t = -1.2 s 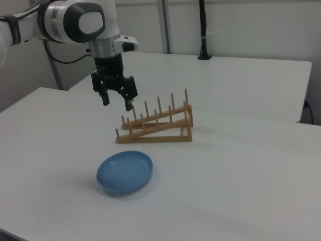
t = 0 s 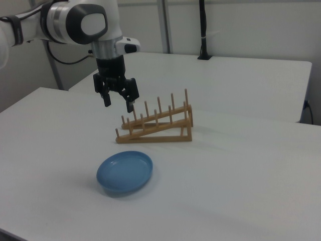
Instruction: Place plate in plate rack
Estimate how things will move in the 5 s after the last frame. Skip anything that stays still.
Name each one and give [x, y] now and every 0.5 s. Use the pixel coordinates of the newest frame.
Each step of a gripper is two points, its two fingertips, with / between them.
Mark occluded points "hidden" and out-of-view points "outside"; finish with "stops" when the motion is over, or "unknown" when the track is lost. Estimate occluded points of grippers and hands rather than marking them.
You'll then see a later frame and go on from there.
blue plate: [125, 172] [125, 172] [125, 172] [125, 172] [125, 172] [125, 166] [127, 153] [133, 134] [147, 105] [146, 89] [142, 90]
gripper: [131, 112]/[110, 106] [141, 131]/[117, 123] [156, 158]/[135, 151] [160, 170]/[144, 165] [157, 176]/[146, 173] [151, 174]/[149, 174] [149, 167]/[147, 166] [158, 130]/[156, 130] [165, 86]/[164, 87] [153, 72]/[152, 73] [147, 74]/[146, 75]

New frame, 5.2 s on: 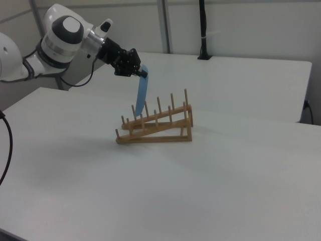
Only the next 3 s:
blue plate: [141, 91] [139, 99] [139, 103] [139, 107] [138, 111] stops
gripper: [147, 76]/[146, 76] [143, 82]/[142, 83] [144, 87]/[143, 88] [147, 86]/[139, 95] [143, 88]/[129, 95] [123, 88]/[106, 85] [115, 111]/[93, 105]

